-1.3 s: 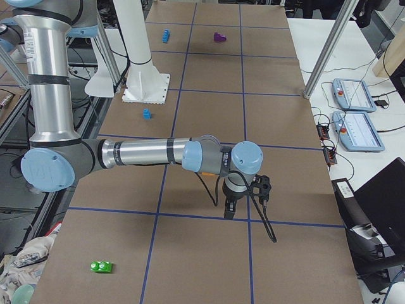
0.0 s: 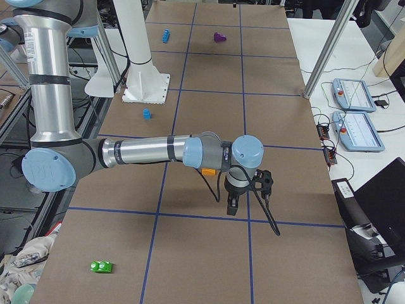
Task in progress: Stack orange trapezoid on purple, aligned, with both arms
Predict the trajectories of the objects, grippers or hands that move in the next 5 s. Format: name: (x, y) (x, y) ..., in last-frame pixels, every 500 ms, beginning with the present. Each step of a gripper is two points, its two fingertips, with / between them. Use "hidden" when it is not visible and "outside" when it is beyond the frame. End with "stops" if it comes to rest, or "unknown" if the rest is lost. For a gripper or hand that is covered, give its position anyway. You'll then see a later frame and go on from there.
purple trapezoid block: (220, 37) (220, 37) (220, 37) (220, 37) (222, 40) (224, 42) (227, 51) (231, 70) (232, 82) (232, 89) (231, 90)
robot's left gripper: (233, 7)/(231, 13) (223, 25)/(224, 30) (217, 33)/(218, 40) (215, 36)/(215, 43) (215, 40)/(215, 42) (218, 38)/(218, 41) (223, 53)/(221, 55) (228, 72)/(226, 75) (229, 85)/(227, 88) (229, 90)/(226, 93) (228, 90)/(225, 95)
robot's right gripper: (232, 188)/(230, 211) (232, 188)/(230, 211) (231, 188)/(230, 210) (232, 187)/(231, 210) (232, 187)/(231, 210) (232, 187)/(231, 210) (232, 188)/(231, 210) (233, 185)/(233, 208) (232, 185)/(231, 207) (232, 183)/(232, 205) (234, 181)/(234, 203)

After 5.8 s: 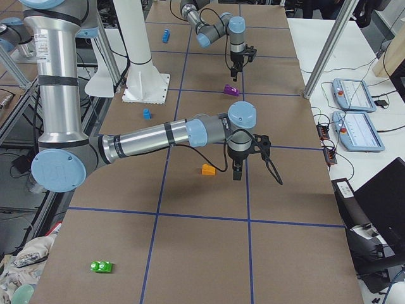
orange trapezoid block: (208, 170) (208, 170) (208, 170) (208, 170) (208, 170) (217, 153) (229, 130) (234, 97) (232, 88) (229, 83) (230, 83)
robot's left gripper: (238, 76)/(233, 84) (241, 60)/(236, 69) (239, 55)/(234, 63) (239, 54)/(234, 63) (238, 55)/(234, 63) (237, 53)/(232, 61) (237, 48)/(232, 56) (239, 36)/(234, 43) (239, 28)/(234, 35) stops
robot's right gripper: (237, 159)/(237, 179) (221, 158)/(220, 176) (214, 157)/(212, 174) (209, 162)/(207, 177) (208, 166)/(207, 175) (210, 159)/(209, 165) (228, 128)/(228, 133) (234, 91)/(233, 95) (232, 80)/(230, 83) (229, 81)/(227, 85) (230, 82)/(228, 85)

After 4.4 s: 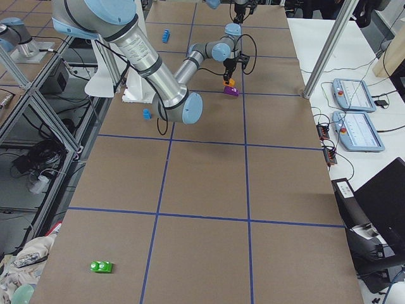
robot's left gripper: (238, 27)/(233, 35) (238, 27)/(233, 35) (238, 27)/(233, 35) (238, 27)/(233, 35) (238, 28)/(233, 35) (238, 28)/(233, 35) (238, 27)/(233, 34) (239, 15)/(233, 21) outside/(231, 5) outside/(224, 3) outside/(222, 2)
robot's right gripper: (228, 81)/(227, 85) (230, 82)/(228, 85) (230, 82)/(228, 86) (230, 84)/(228, 87) (228, 86)/(227, 89) (228, 86)/(226, 89) (236, 74)/(231, 83) (244, 79)/(240, 90) (245, 118)/(245, 133) (238, 157)/(240, 176) (231, 181)/(233, 202)

